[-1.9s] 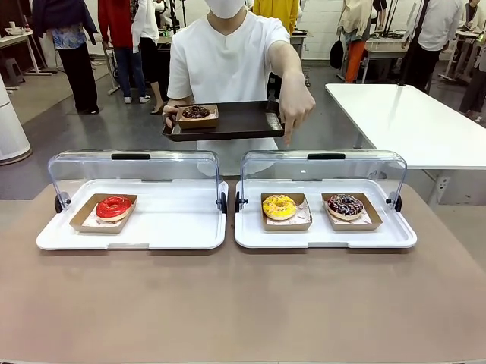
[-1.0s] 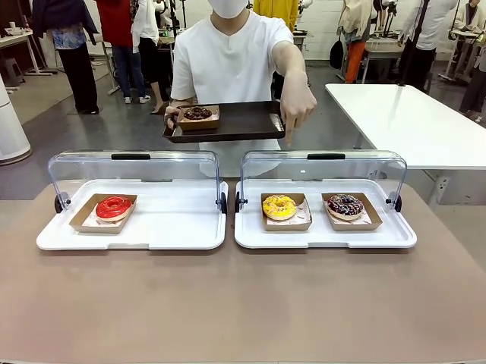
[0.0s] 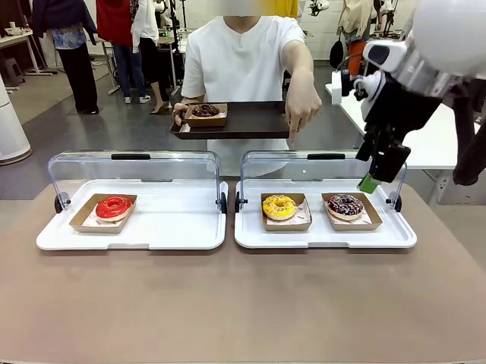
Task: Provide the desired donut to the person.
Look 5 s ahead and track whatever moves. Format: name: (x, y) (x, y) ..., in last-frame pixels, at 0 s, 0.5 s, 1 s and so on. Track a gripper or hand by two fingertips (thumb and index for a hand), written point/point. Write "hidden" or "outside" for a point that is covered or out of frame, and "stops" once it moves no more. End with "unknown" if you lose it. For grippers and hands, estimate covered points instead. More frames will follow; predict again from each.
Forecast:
hand on the right: (288, 123)/(291, 143) (288, 123)/(291, 144) (288, 124)/(290, 145) (286, 123)/(289, 145) (285, 123)/(288, 146) (284, 123)/(286, 146) (283, 123)/(286, 146) (282, 123)/(285, 146) (280, 122)/(284, 146) (279, 120)/(282, 143) (280, 111)/(279, 133)
robot's right gripper: (361, 161)/(364, 190) (362, 171)/(368, 199) (360, 168)/(367, 197) (355, 172)/(360, 199) (304, 201)/(302, 219) (289, 206)/(294, 225) (290, 205)/(295, 225) (291, 207)/(298, 228) (302, 209)/(308, 231) (306, 211)/(311, 232) (301, 208)/(304, 229)

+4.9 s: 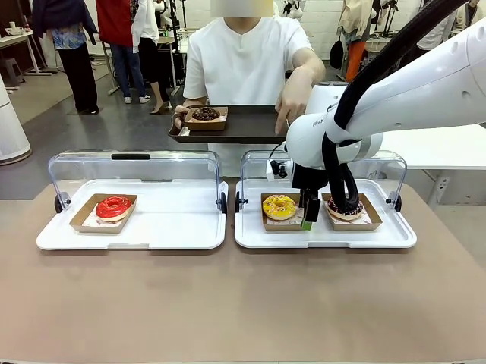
yellow donut in paper box: (286, 212) (286, 212) (286, 211) (286, 210) (286, 210) (286, 210) (287, 212) (289, 215) (289, 218) (282, 214) (285, 192)
hand on the right: (276, 111)/(277, 134) (293, 111)/(289, 128) (297, 111)/(293, 126) (293, 112)/(293, 126) stops
robot's right gripper: (302, 208)/(305, 229) (300, 209)/(302, 229) (297, 213)/(300, 234) (297, 226)/(298, 232) (298, 229)/(298, 229) (297, 229)/(298, 229) (297, 228)/(297, 229) (298, 226)/(298, 227) (302, 233)/(302, 233) (296, 229)/(296, 229) (302, 204)/(302, 204)

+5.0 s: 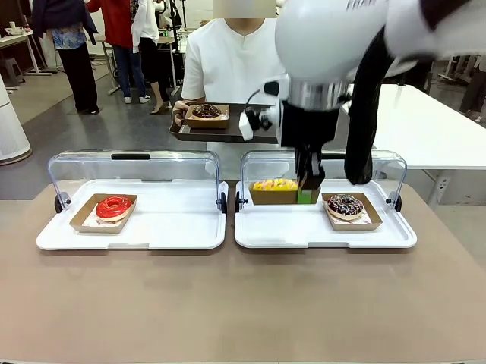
yellow donut in paper box: (285, 192) (293, 151) (292, 147) (292, 147) (292, 146) (292, 146) (295, 127) (289, 115) (278, 115) (276, 123) (276, 128)
black serving tray: (235, 123) (236, 122) (235, 119) (234, 133) (233, 142) (232, 142) stops
chocolate donut in paper box: (207, 116) (207, 115) (204, 112) (200, 126) (197, 133) (196, 133) (195, 133) stops
hand on the left: (188, 107)/(180, 124) (188, 106)/(181, 123) (185, 103)/(175, 121) (178, 115)/(168, 136) (175, 122)/(163, 146) (173, 122)/(161, 145) stops
hand on the right: (290, 111)/(295, 127) (291, 111)/(296, 127) (293, 108)/(298, 125) (296, 117)/(302, 137) (298, 123)/(305, 145) (298, 123)/(305, 145) (302, 121)/(305, 146) (299, 123)/(305, 144) stops
robot's right gripper: (302, 204)/(302, 204) (313, 157)/(313, 157) (311, 153)/(311, 154) (311, 153)/(311, 153) (311, 153)/(311, 153) (311, 153)/(311, 153) (313, 135)/(313, 136) (308, 119)/(308, 120) (294, 118)/(294, 119) (290, 128)/(290, 128) (291, 136)/(291, 136)

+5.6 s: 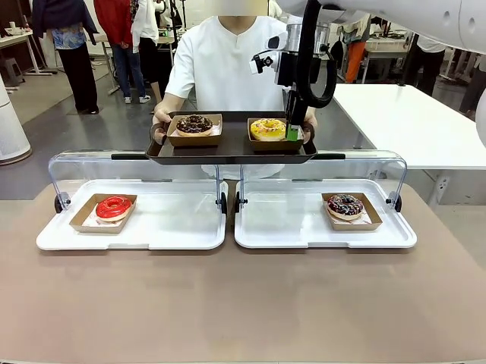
yellow donut in paper box: (276, 134) (276, 135) (277, 136) (275, 136) (272, 135) (273, 125) (289, 110) (326, 104) (358, 101) (375, 101) (386, 108)
black serving tray: (232, 138) (232, 139) (233, 139) (232, 141) (229, 139) (231, 128) (251, 114) (299, 111) (344, 111) (377, 112) (396, 118)
chocolate donut in paper box: (194, 130) (195, 131) (196, 132) (195, 133) (192, 132) (196, 120) (217, 108) (271, 108) (325, 111) (368, 116) (396, 123)
hand on the left: (171, 120)/(160, 142) (171, 121)/(161, 142) (171, 122)/(161, 143) (169, 123)/(159, 145) (166, 122)/(157, 144) (171, 111)/(162, 131) (192, 102)/(186, 118) (244, 105)/(244, 117) (302, 112)/(307, 120) (358, 120)/(364, 126) (394, 131)/(401, 135)
hand on the right: (301, 121)/(307, 142) (301, 121)/(307, 142) (301, 121)/(307, 143) (297, 122)/(306, 143) (293, 121)/(303, 142) (294, 114)/(302, 132) (304, 101)/(314, 116) (323, 95)/(333, 104) (341, 92)/(346, 98) (353, 94)/(350, 99) (364, 99)/(357, 105)
robot's right gripper: (289, 136)/(291, 141) (290, 128)/(295, 135) (289, 127)/(294, 134) (297, 107)/(304, 116) (372, 96)/(383, 113) (394, 115)/(404, 134) (388, 120)/(398, 139) (389, 119)/(398, 138) (389, 119)/(398, 138) (389, 119)/(398, 138) (432, 105)/(443, 121)

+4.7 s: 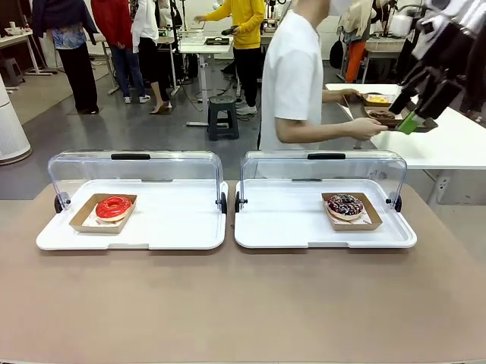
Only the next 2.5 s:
yellow donut in paper box: (381, 101) (390, 112) (404, 118) stops
black serving tray: (390, 113) (399, 122) (413, 129) stops
chocolate donut in paper box: (385, 118) (403, 127) (418, 134) stops
hand on the left: (380, 124)/(387, 128) (402, 136)/(410, 140) (425, 144)/(428, 150) stops
hand on the right: (358, 95)/(352, 100) (368, 102)/(360, 108) (384, 108)/(374, 114) (385, 109)/(375, 115) stops
robot's right gripper: (394, 113)/(403, 132) (452, 105)/(465, 124) (446, 132)/(465, 152) stops

